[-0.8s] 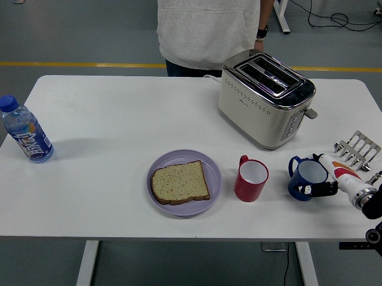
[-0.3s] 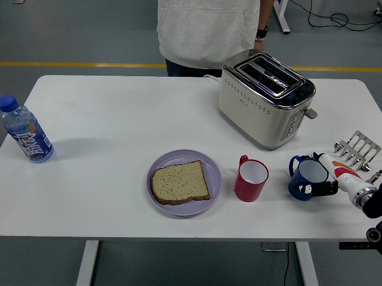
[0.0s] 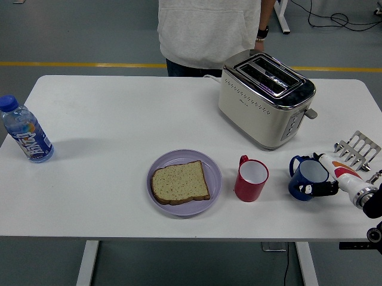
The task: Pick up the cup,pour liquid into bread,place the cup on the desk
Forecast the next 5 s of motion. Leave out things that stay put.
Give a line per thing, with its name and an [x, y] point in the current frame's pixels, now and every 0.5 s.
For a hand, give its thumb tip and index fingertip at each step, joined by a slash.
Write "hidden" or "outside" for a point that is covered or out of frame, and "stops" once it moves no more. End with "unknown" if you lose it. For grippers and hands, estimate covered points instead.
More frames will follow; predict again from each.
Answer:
right robot hand: [296, 188]/[300, 158] [295, 188]/[299, 157] [295, 188]/[298, 155] [295, 186]/[299, 150] [292, 177]/[301, 136] [304, 148]/[316, 116] [318, 121]/[330, 99] [323, 110]/[332, 90] [316, 104]/[327, 82] [311, 101]/[327, 73] [307, 105]/[325, 77]

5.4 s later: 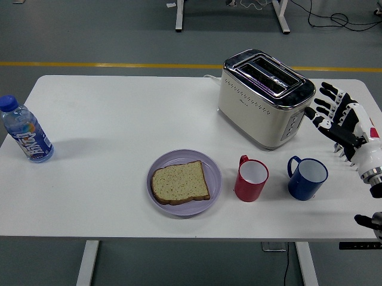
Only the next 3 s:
right robot hand: [306, 109]/[323, 84] [318, 109]/[332, 89] [326, 110]/[337, 94] [336, 106]/[344, 95] [354, 105]/[355, 98] [363, 108]/[361, 103] [363, 109]/[361, 104]

